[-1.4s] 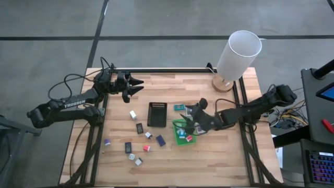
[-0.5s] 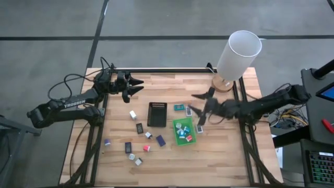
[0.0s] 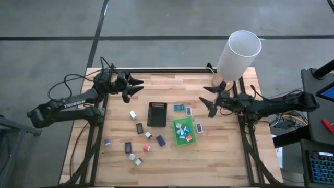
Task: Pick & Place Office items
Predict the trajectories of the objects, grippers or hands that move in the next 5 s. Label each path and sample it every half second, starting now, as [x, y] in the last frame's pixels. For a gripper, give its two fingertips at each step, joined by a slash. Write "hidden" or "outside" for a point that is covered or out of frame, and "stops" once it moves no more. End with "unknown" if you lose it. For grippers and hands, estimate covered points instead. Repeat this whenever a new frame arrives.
robot's left gripper: [144, 82]/[144, 87] [144, 82]/[144, 87] [144, 82]/[144, 87] [144, 82]/[144, 87] [144, 82]/[144, 87] [144, 82]/[144, 87] [144, 83]/[144, 88] [146, 97]/[147, 101] [131, 102]/[136, 101] [129, 112]/[135, 109] [130, 115]/[136, 113]
robot's right gripper: [199, 97]/[203, 88] [208, 97]/[212, 88] [210, 100]/[214, 92] [213, 103]/[217, 95] [213, 106]/[216, 97] stops

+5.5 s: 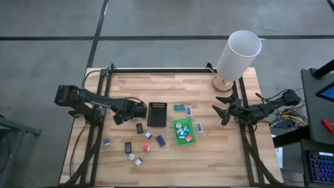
white stamp: [133, 115] [133, 115] [133, 115] hidden [149, 101] [163, 106] [174, 117] [182, 124] [185, 128] [188, 133] [188, 133]
robot's left gripper: [130, 115]/[136, 112] [131, 115]/[135, 113] [133, 115]/[136, 113] [134, 110]/[138, 108] [149, 98]/[152, 99] [166, 106]/[167, 110] [177, 117]/[177, 121] [184, 123]/[184, 127] [185, 123]/[185, 129] [184, 119]/[184, 126] [171, 113]/[172, 121]

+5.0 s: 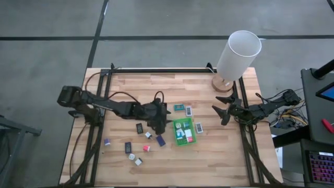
white and navy stamp: [149, 135] [149, 135] [149, 135] [149, 135] [149, 135] [149, 135] [150, 134] [149, 134] [149, 133] [149, 132] [154, 128]
robot's left gripper: [171, 113]/[172, 121] [154, 118]/[156, 125] [147, 126]/[148, 134] [147, 127]/[147, 134] [147, 132]/[146, 139] [148, 132]/[147, 139] [150, 130]/[150, 137] [151, 131]/[150, 137] [151, 131]/[151, 136] [151, 131]/[150, 135] [154, 127]/[154, 132]

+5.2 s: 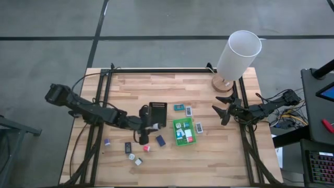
white and navy stamp: [157, 126] [171, 126] [179, 125] [181, 124] [182, 125] stops
robot's left gripper: [158, 124]/[158, 129] [170, 121]/[171, 126] [182, 122]/[182, 127] [183, 121]/[183, 127] [181, 120]/[181, 127] [164, 111]/[167, 118] [136, 112]/[141, 114] [132, 118]/[138, 120] [146, 122]/[150, 128] [150, 133]/[151, 141] [148, 141]/[146, 150]

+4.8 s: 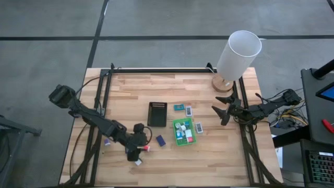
red and white stamp: [147, 148] [147, 148] [147, 148] [146, 149] [146, 149] [146, 148] hidden [156, 139] [164, 130] [170, 128] [176, 126]
robot's left gripper: [148, 142]/[147, 150] [147, 141]/[145, 150] [147, 142]/[145, 150] [148, 145]/[145, 152] [149, 145]/[147, 152] [149, 146]/[147, 151] [150, 147]/[148, 152] [157, 137]/[156, 143] [166, 128]/[164, 133] [171, 126]/[169, 131] [178, 122]/[176, 126]

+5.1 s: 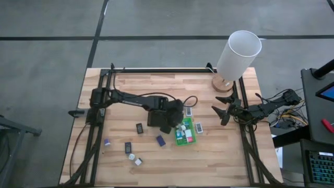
robot's left gripper: [179, 120]/[177, 125] [180, 121]/[177, 126] [180, 122]/[177, 127] [177, 121]/[174, 126] [170, 121]/[168, 127] [166, 125]/[165, 131] [161, 114]/[163, 119] [145, 117]/[149, 121] [132, 125]/[137, 127] [122, 135]/[128, 137] [125, 132]/[129, 135]

